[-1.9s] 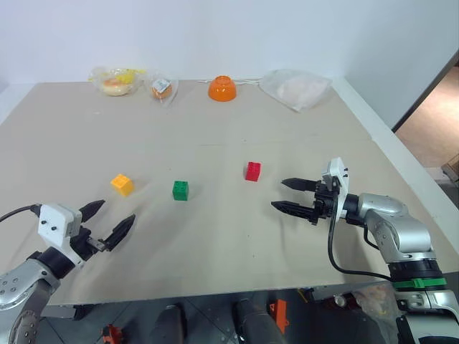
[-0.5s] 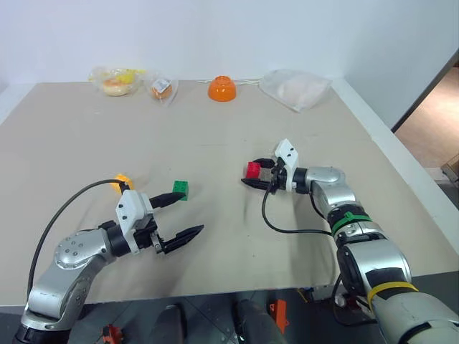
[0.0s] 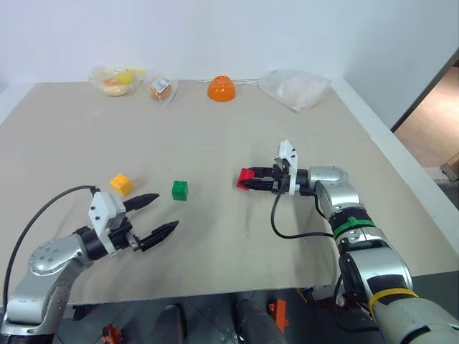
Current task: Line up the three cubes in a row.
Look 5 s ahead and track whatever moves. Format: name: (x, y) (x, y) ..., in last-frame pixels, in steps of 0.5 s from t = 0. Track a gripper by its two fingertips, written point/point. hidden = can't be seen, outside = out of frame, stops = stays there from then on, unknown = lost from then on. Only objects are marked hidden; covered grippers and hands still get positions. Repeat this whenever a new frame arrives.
red cube: (245, 179) (242, 213) (252, 219) stops
green cube: (181, 190) (181, 190) (181, 190) (181, 190) (181, 190) (181, 189) (181, 186) (181, 183) (180, 183) (182, 217) (201, 223)
left gripper: (160, 195)/(179, 221) (151, 201)/(167, 227) (152, 196)/(169, 223) (153, 192)/(174, 212) (158, 190)/(181, 205) (162, 187)/(188, 201) (162, 183)/(187, 193) (166, 180)/(189, 189) (171, 182)/(185, 189) (178, 212)/(185, 226) (199, 217)/(203, 232)
right gripper: (245, 170)/(240, 183) (239, 202)/(237, 220) (247, 209)/(247, 226) (257, 180)/(259, 203) (258, 155)/(260, 183) (254, 159)/(255, 187) (249, 160)/(250, 188) (248, 161)/(248, 189) (249, 164)/(249, 193) (252, 173)/(253, 202) (256, 179)/(259, 210)

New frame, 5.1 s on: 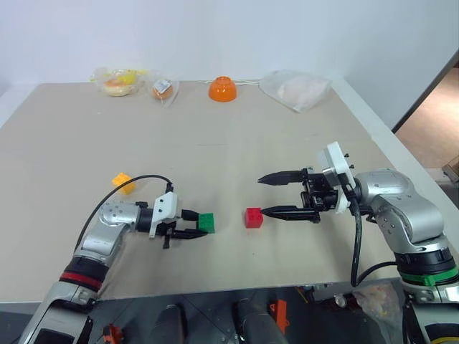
green cube: (206, 223) (210, 217) (213, 216) (218, 218) stops
left gripper: (204, 216)/(208, 232) (208, 212)/(212, 227) (211, 211)/(215, 226) (215, 212)/(219, 227) (217, 202)/(217, 231) (173, 186)/(181, 216) (123, 174)/(148, 189) (100, 177)/(128, 187) (105, 177)/(131, 188) (108, 176)/(133, 187) (124, 177)/(144, 187)
right gripper: (257, 181)/(260, 211) (273, 193)/(274, 222) (274, 193)/(275, 221) (273, 192)/(273, 220) (272, 192)/(273, 220) (269, 185)/(270, 213) (261, 186)/(262, 213) (257, 186)/(258, 215) (243, 168)/(240, 198) (238, 162)/(234, 192) (236, 162)/(233, 192)

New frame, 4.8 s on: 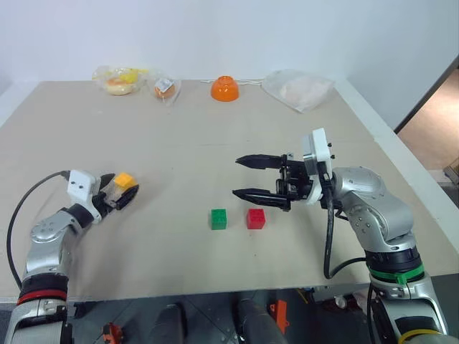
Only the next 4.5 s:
yellow cube: (125, 183) (139, 188) (162, 206) (178, 213) (188, 215) (182, 214) (183, 214) (182, 218) stops
left gripper: (115, 174)/(139, 185) (136, 181)/(152, 190) (166, 198)/(173, 213) (184, 205)/(189, 221) (195, 207)/(199, 223) (189, 207)/(192, 222) (189, 206)/(193, 222) (190, 211)/(193, 226) (181, 196)/(185, 224) (128, 174)/(138, 199)
right gripper: (235, 161)/(232, 191) (238, 164)/(235, 194) (259, 188)/(258, 215) (267, 195)/(266, 220) (265, 195)/(264, 221) (265, 194)/(263, 220) (265, 194)/(263, 220) (265, 193)/(263, 219) (265, 193)/(263, 219) (265, 185)/(264, 211)

